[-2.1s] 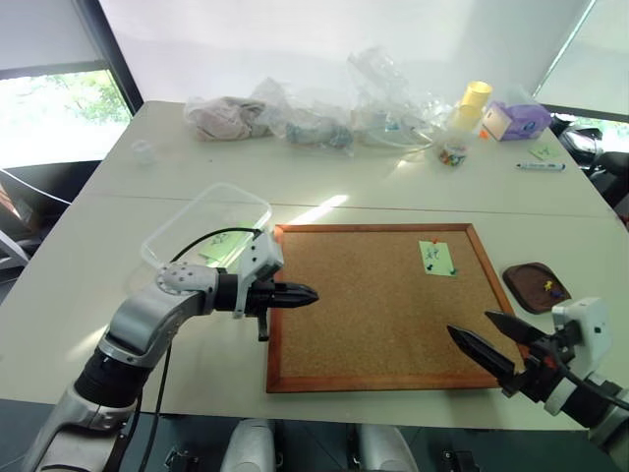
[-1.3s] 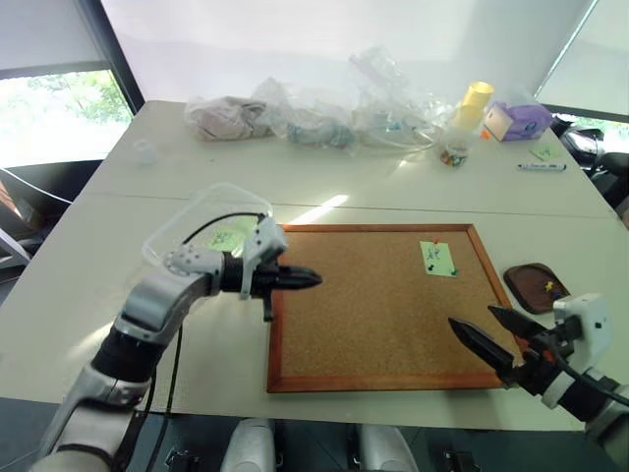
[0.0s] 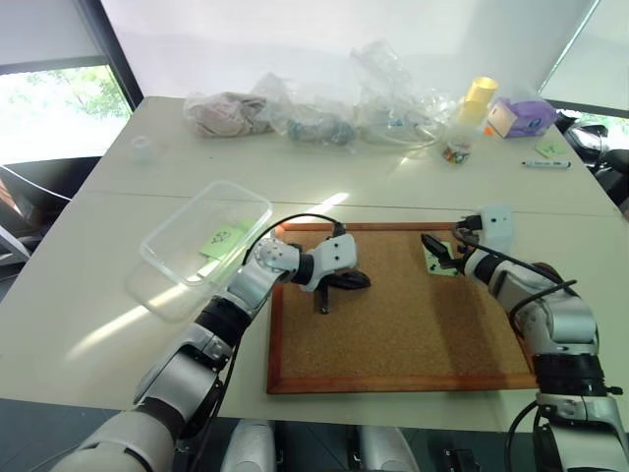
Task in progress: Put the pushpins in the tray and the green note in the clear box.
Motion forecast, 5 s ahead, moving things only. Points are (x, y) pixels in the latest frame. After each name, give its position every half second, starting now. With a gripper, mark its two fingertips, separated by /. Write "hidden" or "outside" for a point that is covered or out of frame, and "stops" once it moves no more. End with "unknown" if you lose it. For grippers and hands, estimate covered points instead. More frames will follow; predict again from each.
left gripper: (371, 285)/(370, 281) (370, 284)/(369, 280) (370, 286)/(369, 282) (368, 293)/(367, 289) (368, 295)/(367, 291) (371, 299)/(370, 295) stops
right gripper: (422, 235)/(456, 230) (432, 239)/(437, 238) (432, 238)/(436, 237) (432, 236)/(436, 235) (451, 220)/(455, 219) (512, 244)/(517, 243) (547, 278)/(551, 277) (530, 278)/(552, 276) (510, 274)/(549, 274) (490, 270)/(534, 272) (466, 274)/(492, 274)

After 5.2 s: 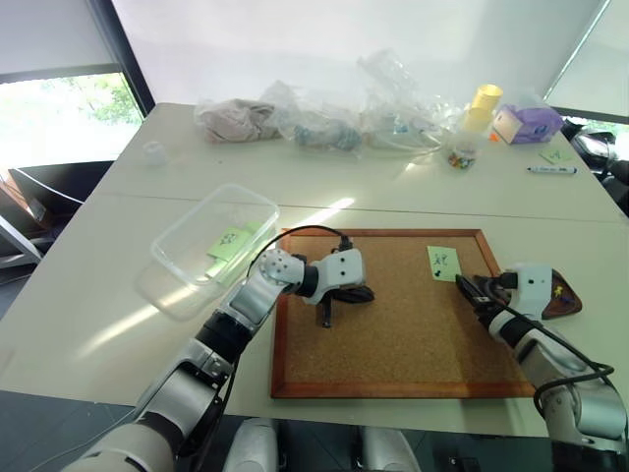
green note: (443, 264) (443, 264) (441, 263) (440, 263) (440, 263) (440, 262) (439, 262) (438, 262) (438, 262) (439, 261) (446, 250)
left gripper: (374, 299)/(374, 295) (374, 299)/(374, 295) (373, 299)/(372, 295) (372, 299)/(371, 295) (372, 299)/(371, 295) (372, 299)/(371, 295) (372, 299)/(371, 295) (371, 299)/(371, 295) (371, 299)/(371, 295) (371, 299)/(371, 295) (387, 274)/(387, 270)
right gripper: (456, 275)/(475, 275) (459, 274)/(463, 273) (477, 264)/(481, 263) (504, 268)/(513, 266) (531, 276)/(547, 274) (500, 274)/(528, 272) (444, 271)/(479, 267) (427, 268)/(444, 265) (430, 266)/(434, 265) (432, 265)/(436, 264) (441, 253)/(445, 251)

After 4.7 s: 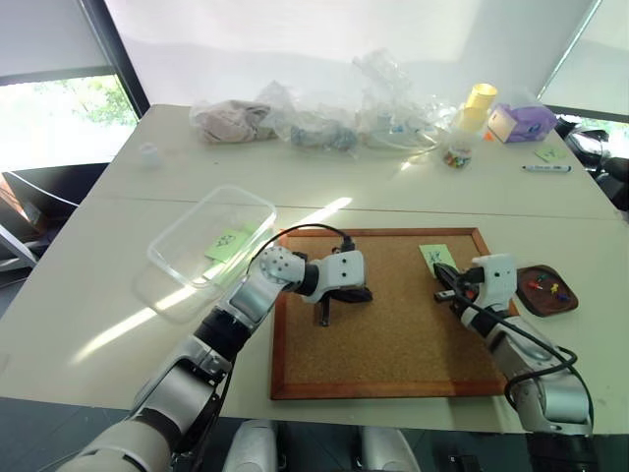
green note: (439, 261) (450, 242) (461, 224) (460, 213) (449, 216) (439, 218) (426, 222) (412, 239) (414, 239) (392, 224) (281, 147)
left gripper: (371, 299)/(371, 295) (397, 258)/(398, 254) (423, 216)/(425, 212) (415, 224)/(440, 208) (425, 222)/(441, 211) (435, 219)/(441, 214) (431, 219)/(432, 216) (419, 237)/(419, 234) (421, 237)/(421, 234) (399, 222)/(399, 219) (285, 147)/(286, 142)
right gripper: (433, 265)/(437, 264) (446, 245)/(450, 243) (458, 225)/(463, 223) (469, 211)/(474, 209) (484, 205)/(489, 203) (499, 199)/(504, 197) (535, 228)/(540, 226) (544, 280)/(547, 278) (539, 283)/(558, 280) (520, 270)/(556, 270) (412, 242)/(452, 226)

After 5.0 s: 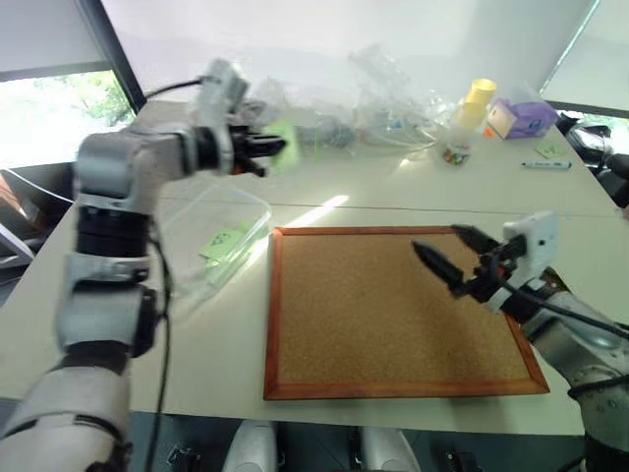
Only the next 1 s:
green note: (281, 147) (222, 226) (229, 242)
left gripper: (285, 147)/(286, 142) (227, 225)/(226, 222) (234, 231)/(212, 206)
right gripper: (412, 242)/(452, 226) (368, 271)/(401, 249) (380, 273)/(415, 251)

